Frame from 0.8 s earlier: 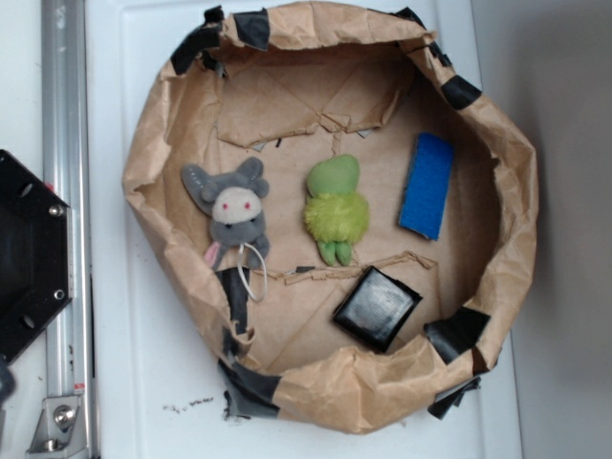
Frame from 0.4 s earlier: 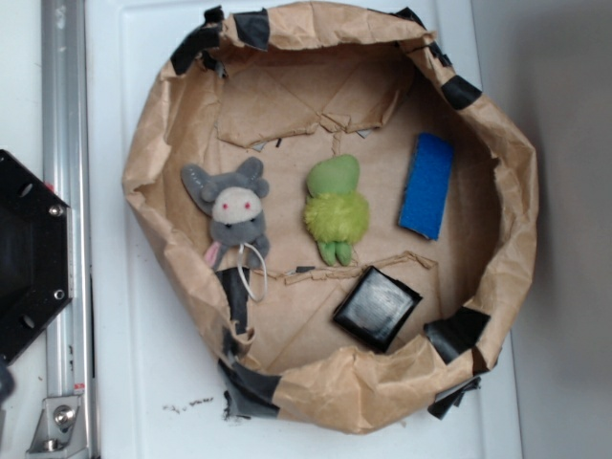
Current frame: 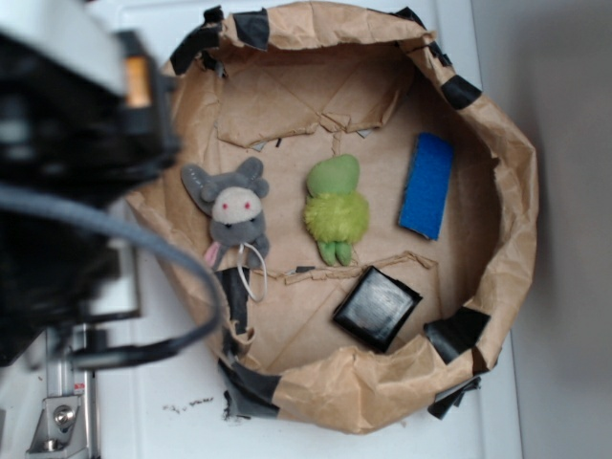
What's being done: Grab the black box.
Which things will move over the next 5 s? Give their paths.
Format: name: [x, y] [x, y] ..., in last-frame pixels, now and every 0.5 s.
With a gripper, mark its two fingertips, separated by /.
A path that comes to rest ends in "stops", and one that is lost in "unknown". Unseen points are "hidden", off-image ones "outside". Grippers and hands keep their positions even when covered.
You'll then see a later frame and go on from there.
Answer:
robot's right gripper: [150, 142]/[161, 282] [318, 131]/[308, 252] [368, 182]/[333, 282] [364, 191]/[321, 282] [368, 192]/[326, 280] [382, 211]/[339, 293] [387, 229]/[343, 304] [393, 265]/[344, 337] [400, 284]/[353, 348] [410, 300]/[361, 362] [398, 293]/[341, 355]

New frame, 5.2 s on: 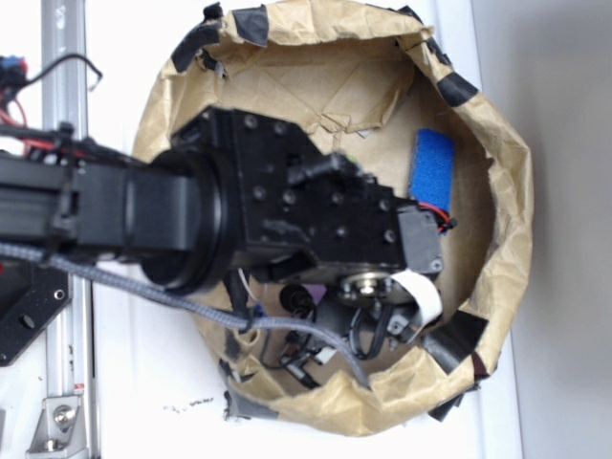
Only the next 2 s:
robot's right gripper: [402, 288]/[346, 352] [427, 298]/[383, 364] [408, 313]/[377, 360] [356, 261]/[334, 320] [309, 183]/[305, 258]

